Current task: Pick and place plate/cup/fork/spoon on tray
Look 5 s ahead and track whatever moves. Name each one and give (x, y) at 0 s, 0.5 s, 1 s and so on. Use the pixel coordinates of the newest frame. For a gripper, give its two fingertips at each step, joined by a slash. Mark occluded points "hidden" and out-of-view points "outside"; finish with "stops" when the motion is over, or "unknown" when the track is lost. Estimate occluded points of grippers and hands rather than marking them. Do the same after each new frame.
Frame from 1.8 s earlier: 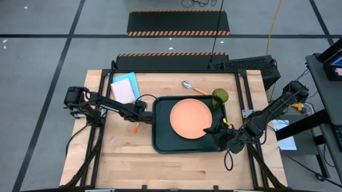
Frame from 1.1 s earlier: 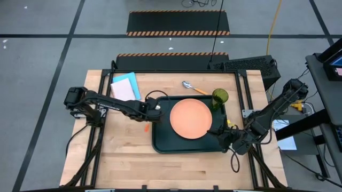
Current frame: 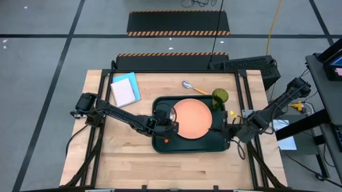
peach round plate: (191, 118) (191, 118) (192, 120) (193, 122) (193, 123) (194, 124) (195, 127) stops
robot's left gripper: (171, 120)/(172, 120) (171, 116)/(171, 116) (171, 116)/(171, 116) (171, 117)/(171, 117) (171, 117)/(171, 117) (172, 117)/(172, 117) (172, 117)/(172, 117) (171, 122)/(172, 122) (172, 121)/(172, 121) (170, 119)/(172, 119) (166, 113)/(169, 114)
robot's right gripper: (209, 129)/(209, 129) (203, 130)/(203, 130) (204, 128)/(204, 128) (208, 127)/(208, 127) (209, 126)/(209, 126) (212, 125)/(212, 125) (211, 124)/(211, 124) (211, 123)/(211, 123) stops

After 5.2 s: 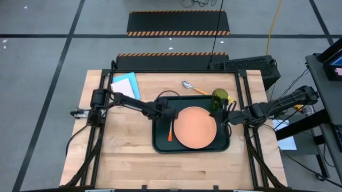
spoon with yellow-orange handle: (196, 89) (196, 89) (196, 89) (196, 89) (196, 89) (196, 88) (196, 88) (196, 86) (195, 84) (189, 80) (179, 84)
robot's left gripper: (166, 109)/(169, 109) (167, 94)/(170, 96) (158, 79)/(161, 82) (146, 78)/(148, 80) (147, 77)/(149, 80) (147, 77)/(149, 80) (147, 78)/(149, 80) (148, 79)/(150, 81) (148, 79)/(150, 81) (153, 77)/(155, 80) (164, 88)/(165, 92)
robot's right gripper: (209, 115)/(209, 115) (203, 100)/(203, 100) (185, 86)/(185, 83) (189, 87)/(190, 82) (191, 90)/(192, 86) (191, 89)/(192, 85) (193, 88)/(193, 87) (192, 86)/(192, 86) (191, 83)/(191, 83) (185, 77)/(185, 77) (174, 84)/(174, 84)

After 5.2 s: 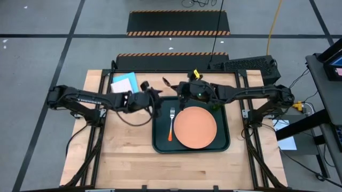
spoon with yellow-orange handle: (174, 88) (181, 101) (186, 108) (188, 106) (184, 106) (179, 105) (174, 102) (174, 102) (176, 100) (176, 104) (179, 115)
robot's left gripper: (163, 91)/(166, 98) (170, 105)/(174, 114) (181, 109)/(185, 117) (182, 103)/(187, 111) (186, 105)/(188, 110) (183, 107)/(183, 108) (174, 103)/(175, 104) (174, 103)/(175, 104) (174, 103)/(174, 104) (171, 104)/(173, 108) (173, 115)/(175, 122)
robot's right gripper: (171, 87)/(171, 87) (175, 97)/(175, 97) (181, 106)/(181, 106) (182, 102)/(182, 102) (181, 102)/(181, 102) (181, 102)/(181, 102) (179, 104)/(182, 99) (172, 101)/(175, 95) (171, 98)/(172, 97) (171, 102)/(171, 101) (174, 119)/(173, 117)

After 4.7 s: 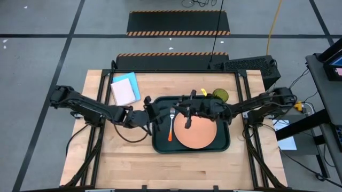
spoon with yellow-orange handle: (176, 106) (180, 118) (181, 123) (181, 123) (181, 123) (176, 119) (168, 120) (164, 121) (162, 117) (162, 117) (165, 121)
robot's left gripper: (168, 107)/(171, 113) (176, 122)/(176, 129) (183, 124)/(182, 133) (183, 128)/(182, 131) (181, 128)/(181, 130) (175, 125)/(175, 127) (166, 129)/(167, 131) (166, 136)/(167, 138) (165, 128)/(167, 129) (163, 125)/(165, 125) (164, 130)/(166, 130)
robot's right gripper: (172, 107)/(172, 105) (175, 124)/(175, 122) (178, 130)/(177, 128) (178, 128)/(177, 127) (178, 127)/(176, 124) (188, 119)/(188, 111) (197, 116)/(198, 108) (199, 124)/(199, 116) (200, 133)/(200, 125) stops

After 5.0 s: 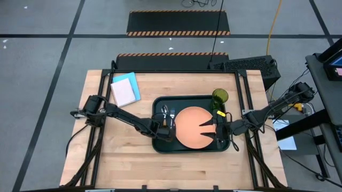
spoon with yellow-orange handle: (165, 121) (165, 121) (160, 120) (160, 120) (160, 120) (160, 120) stops
robot's left gripper: (164, 130)/(166, 130) (161, 130)/(165, 130) (156, 128)/(160, 128) (161, 122)/(165, 124) (165, 117)/(168, 118) (165, 117)/(166, 117) (163, 117)/(163, 117) (161, 113)/(162, 113) (165, 109)/(165, 109) (159, 108)/(160, 108) (159, 108)/(159, 108)

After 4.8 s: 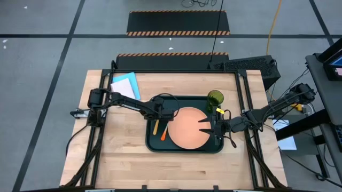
robot's left gripper: (158, 108)/(159, 108) (170, 110)/(170, 110) (173, 109)/(173, 109) (174, 109)/(174, 109) (171, 109)/(172, 109) (168, 108)/(168, 108) (174, 107)/(175, 107) (173, 109)/(173, 109) (168, 107)/(168, 107) (166, 114)/(166, 114) (166, 124)/(166, 124)

